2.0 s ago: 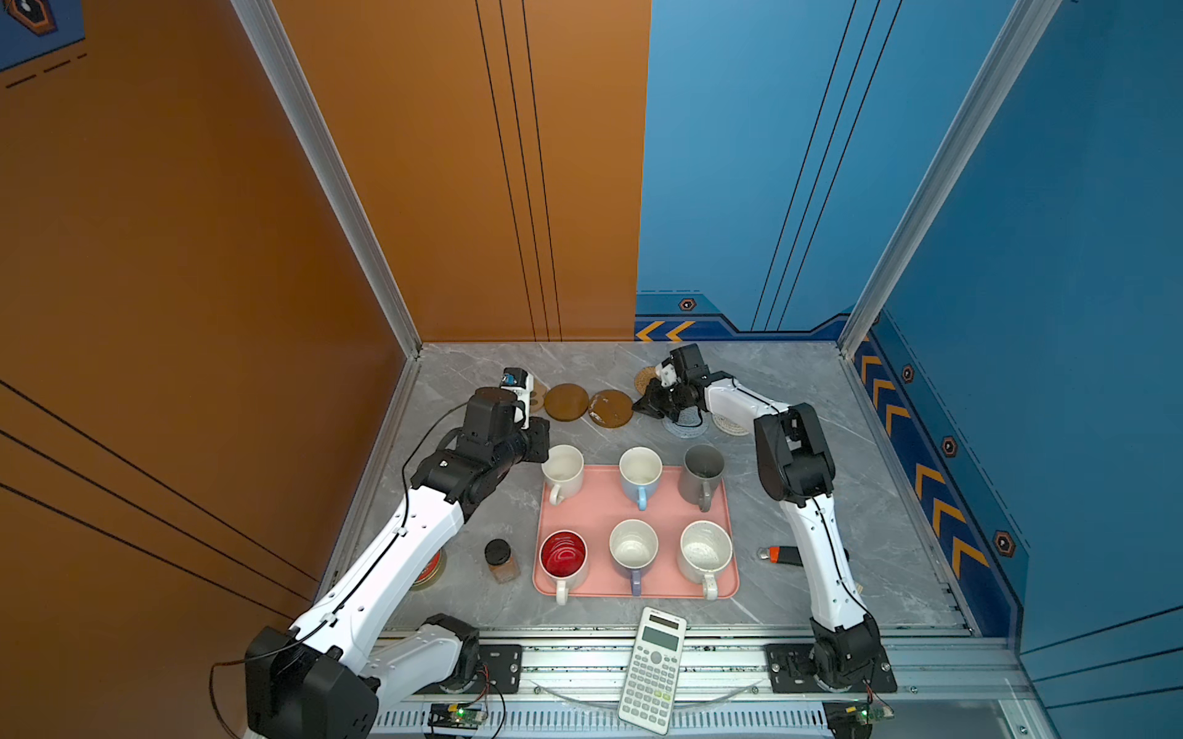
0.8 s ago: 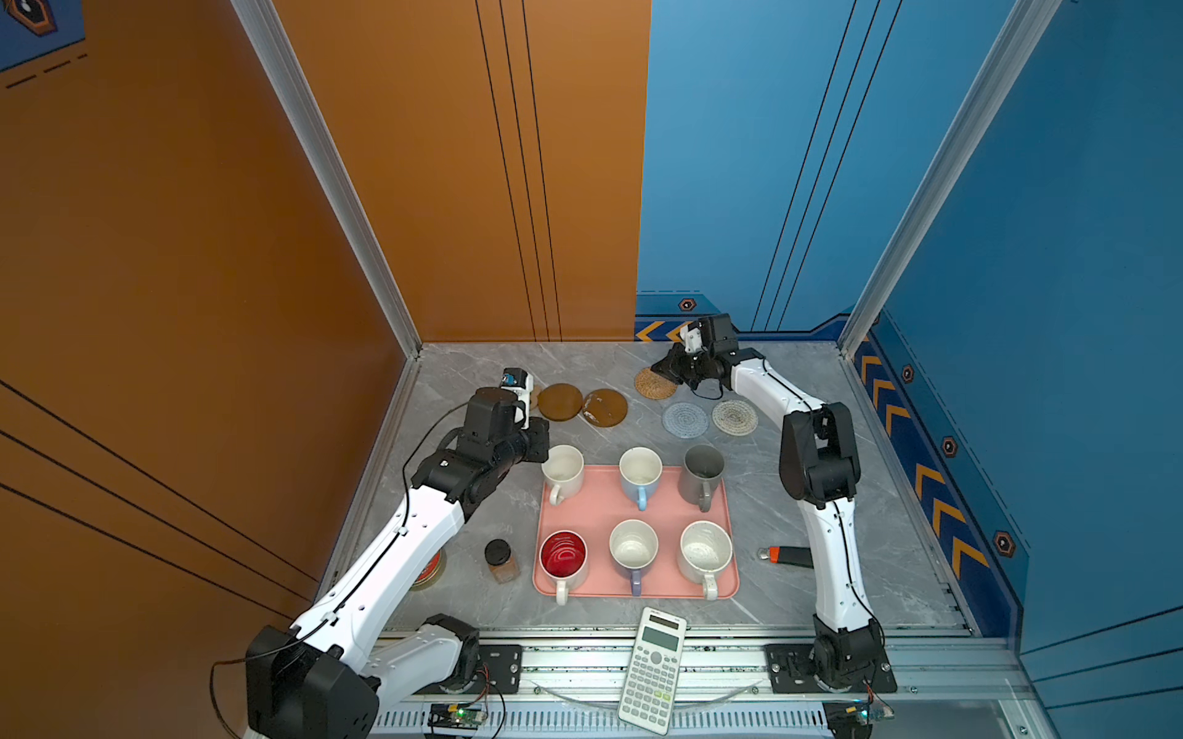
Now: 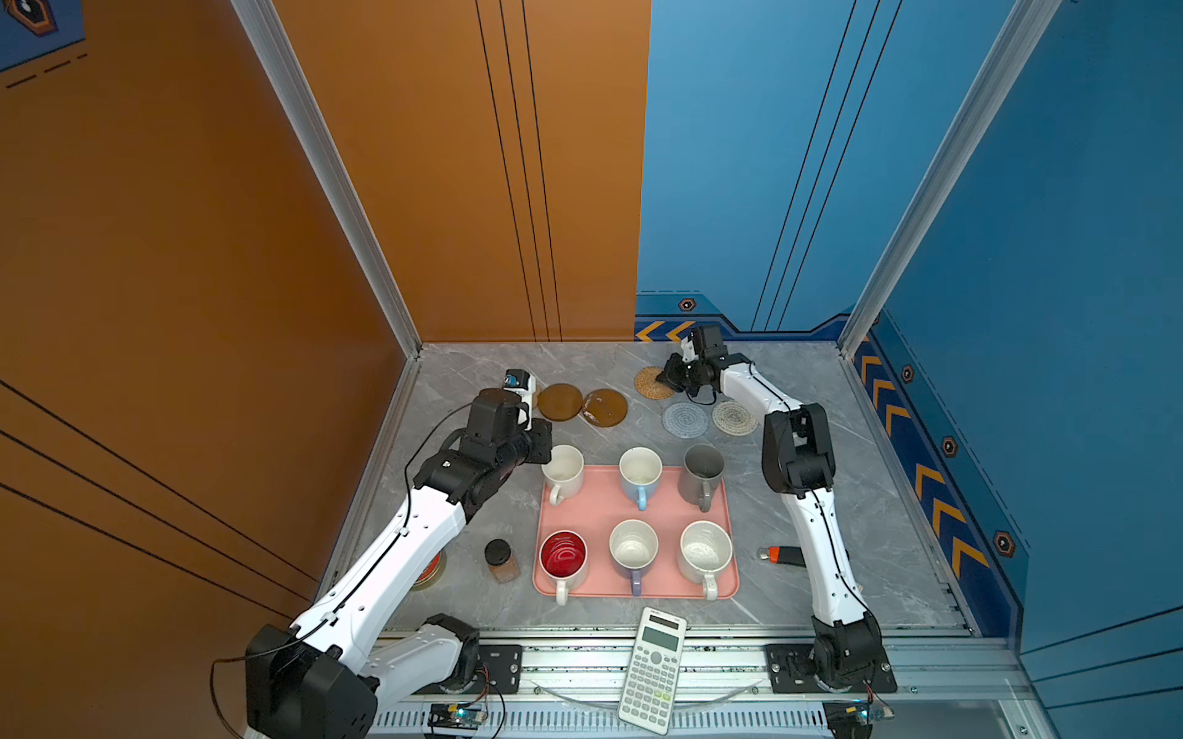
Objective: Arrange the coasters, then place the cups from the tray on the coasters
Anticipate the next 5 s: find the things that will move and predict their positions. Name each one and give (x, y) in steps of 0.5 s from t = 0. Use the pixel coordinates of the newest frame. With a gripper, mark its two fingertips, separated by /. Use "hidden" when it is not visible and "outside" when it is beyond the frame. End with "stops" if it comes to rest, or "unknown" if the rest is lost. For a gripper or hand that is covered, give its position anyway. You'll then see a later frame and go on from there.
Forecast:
tan woven coaster: (654, 382) (654, 384) (658, 397) (653, 406) stops
robot's right gripper: (658, 377)/(659, 378) (660, 388)/(661, 389) (660, 403)/(660, 403) (654, 413)/(655, 413) (657, 408)/(660, 409) (686, 393)/(689, 394) (697, 435)/(698, 436) (698, 434)/(699, 434) (702, 423)/(703, 424) (701, 414)/(702, 414) (701, 411)/(702, 411)

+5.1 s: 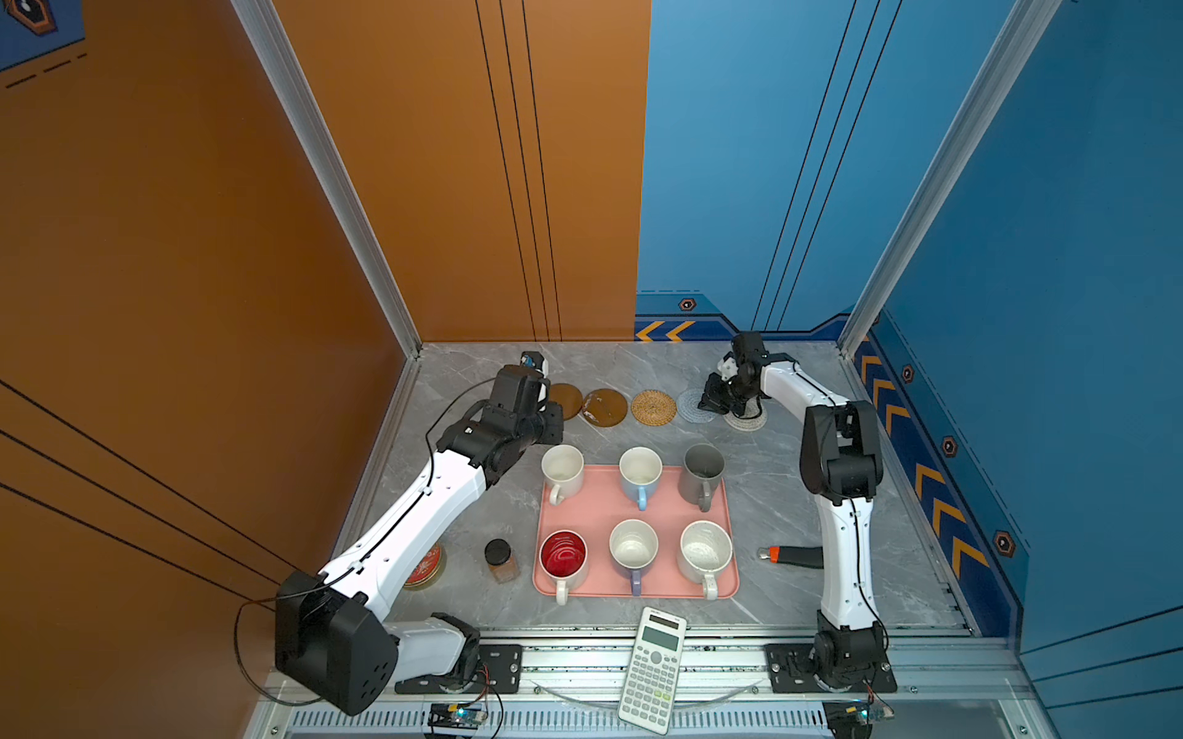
robot's left gripper: (545, 413)/(557, 413) (526, 368)/(540, 368) (522, 371)/(535, 371) (510, 372)/(523, 371) (508, 384)/(521, 382) (508, 396)/(526, 394) (514, 399)/(525, 398) (512, 396)/(524, 395) (501, 393)/(512, 388) (502, 384)/(506, 382) (497, 385)/(497, 384)
robot's right gripper: (701, 405)/(702, 406) (700, 360)/(704, 362) (709, 384)/(714, 386) (719, 399)/(725, 401) (728, 407)/(736, 410) (733, 411)/(741, 414) (734, 416)/(742, 420) stops

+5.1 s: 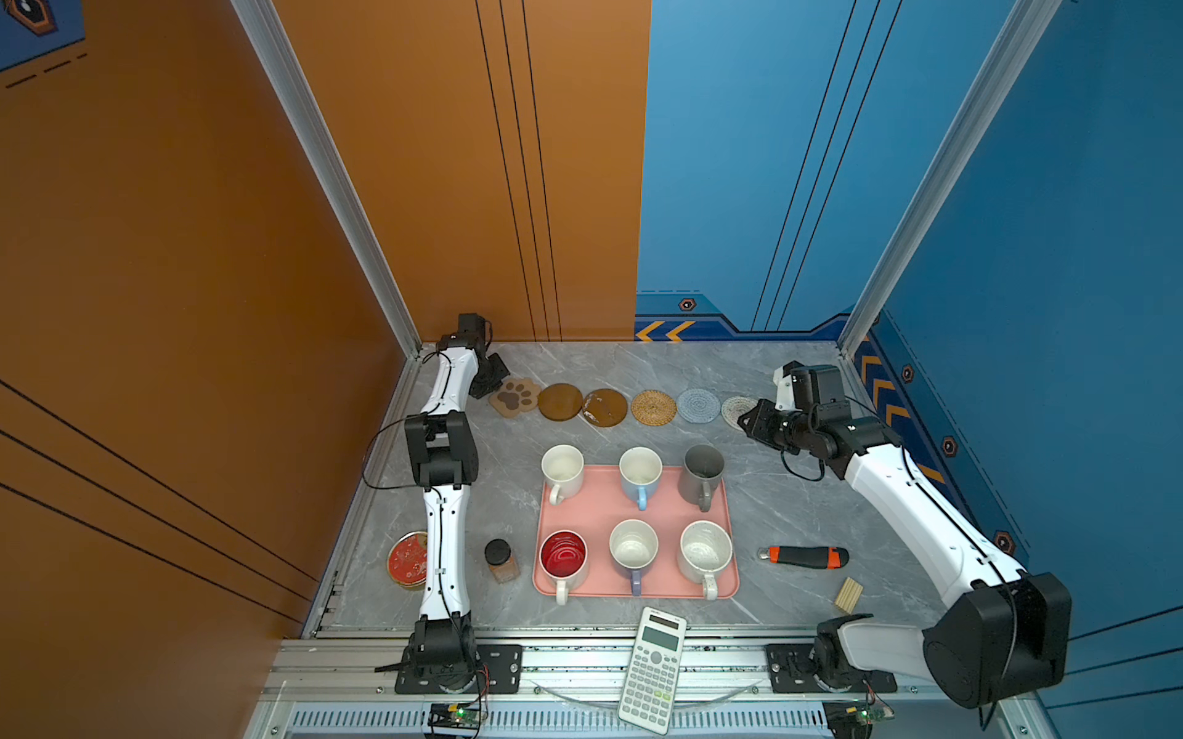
robot's left gripper: (497, 386)/(497, 386) (497, 389)/(497, 389) (497, 397)/(497, 396) (496, 404)/(497, 404) (492, 395)/(492, 394) (557, 387)/(557, 387) (599, 389)/(611, 392) (584, 425)/(610, 434) (560, 429)/(594, 438) (554, 426)/(590, 435) (548, 429)/(584, 437)
robot's right gripper: (741, 421)/(748, 424) (741, 423)/(747, 426) (741, 431)/(748, 435) (743, 432)/(750, 435) (745, 428)/(754, 432) (750, 425)/(763, 431) (745, 441)/(765, 445) (736, 462)/(758, 461) (717, 485)/(740, 482) (701, 492)/(723, 488) (699, 489)/(717, 487)

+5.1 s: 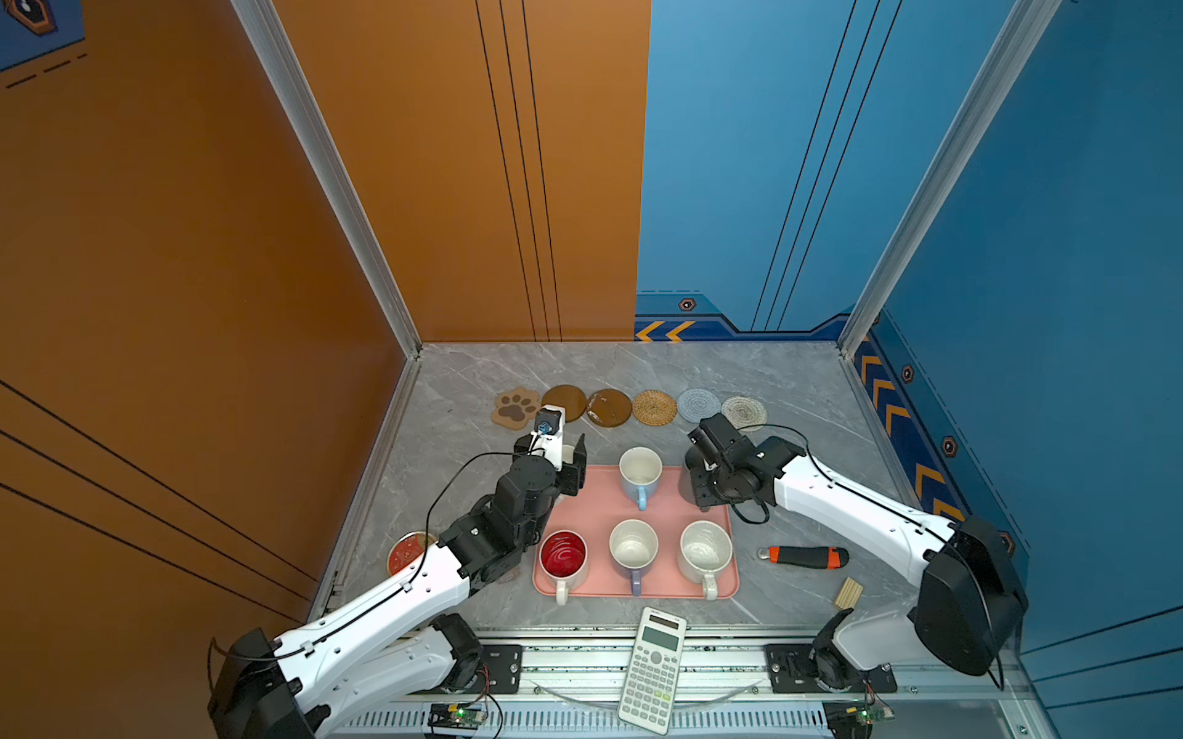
gray mug: (701, 475) (701, 475) (701, 475) (701, 475) (701, 475) (709, 457) (719, 437) (731, 417) (748, 398) (752, 389) (750, 388)
robot's right gripper: (697, 491)/(715, 488) (700, 490)/(716, 488) (699, 492)/(715, 490) (702, 492)/(710, 491) (703, 493)/(708, 492) (703, 488)/(708, 487) (712, 471)/(717, 471) (747, 430)/(751, 430) (762, 408)/(766, 408) stops

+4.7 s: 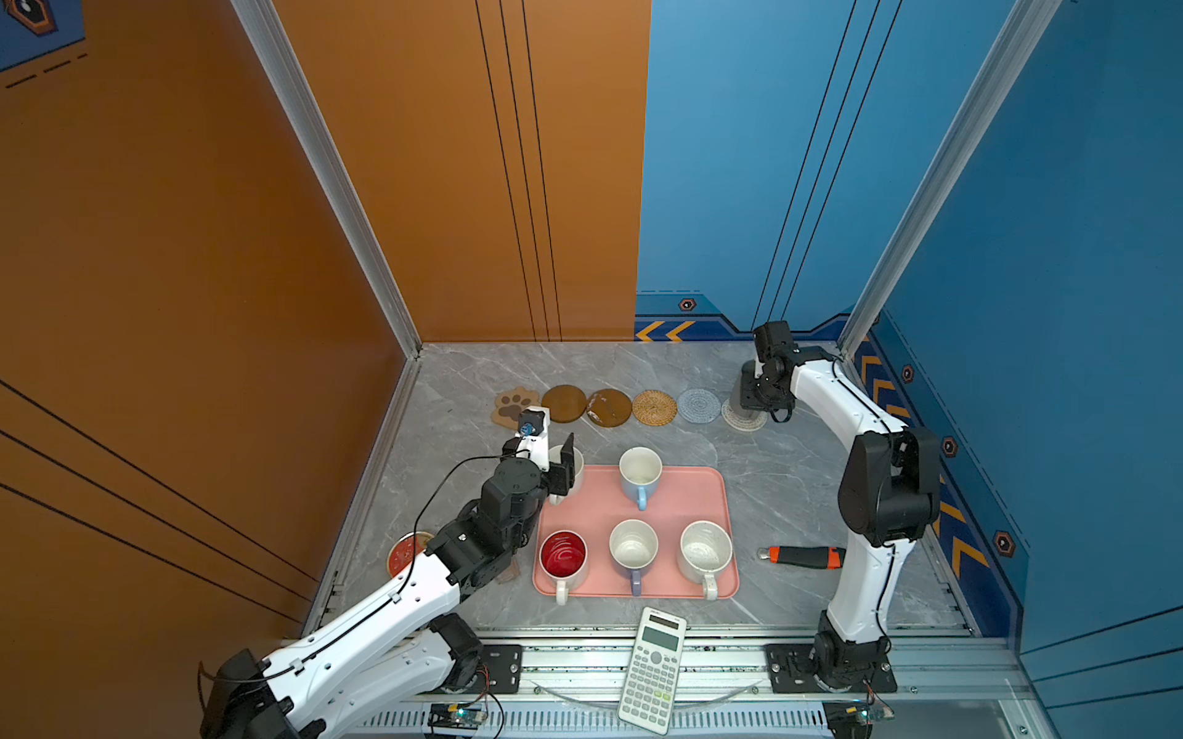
robot's left gripper: (536, 430)/(571, 436) (535, 431)/(570, 436) (535, 431)/(570, 436) (535, 431)/(570, 436) (534, 431)/(569, 436) (533, 430)/(568, 436) (524, 429)/(560, 434) (521, 435)/(557, 439) (530, 441)/(565, 446) (523, 445)/(557, 450) (527, 474)/(558, 481)
robot's right gripper: (754, 403)/(758, 403) (754, 404)/(758, 405) (752, 405)/(757, 405) (752, 408)/(756, 408) (752, 409)/(756, 409) (749, 408)/(759, 408) (754, 390)/(773, 392) (736, 399)/(758, 402) (717, 408)/(740, 413) (728, 412)/(751, 418) (737, 415)/(759, 422)

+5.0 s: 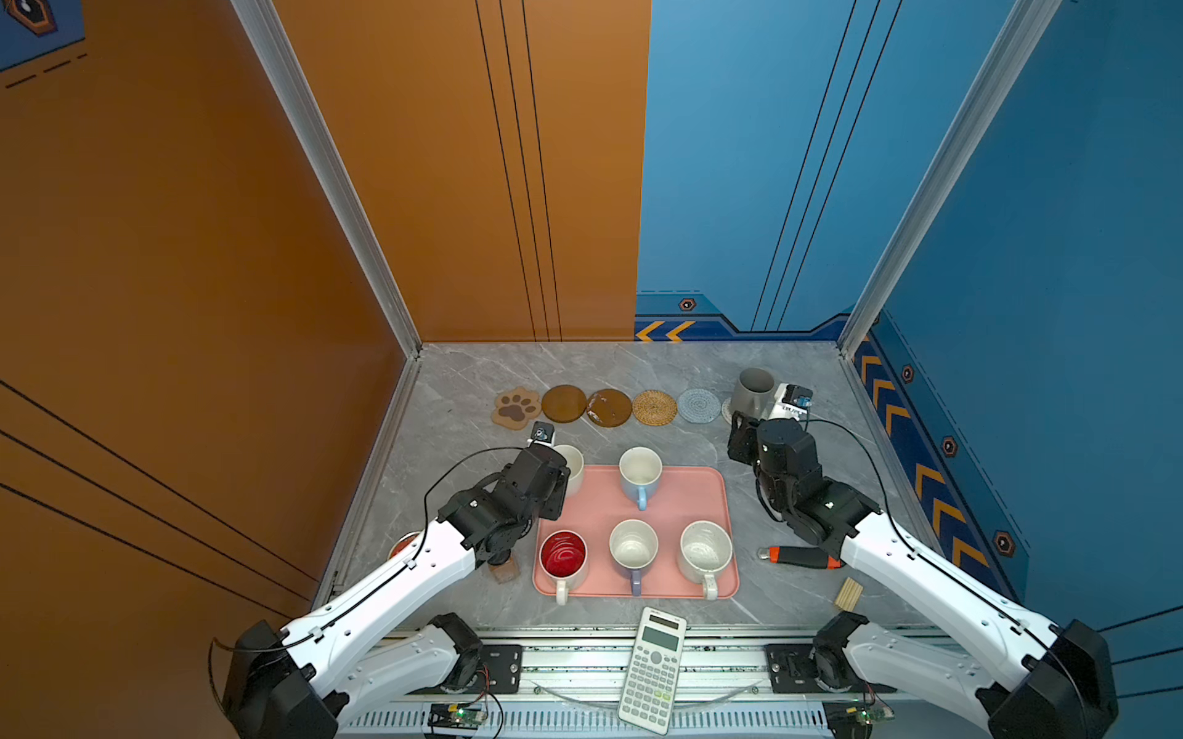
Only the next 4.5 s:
robot's left gripper: (527, 474)/(558, 481) (533, 487)/(563, 493) (535, 493)/(562, 498) (537, 492)/(561, 497) (539, 490)/(561, 493) (540, 493)/(561, 497) (543, 492)/(561, 495) (546, 494)/(560, 496) stops

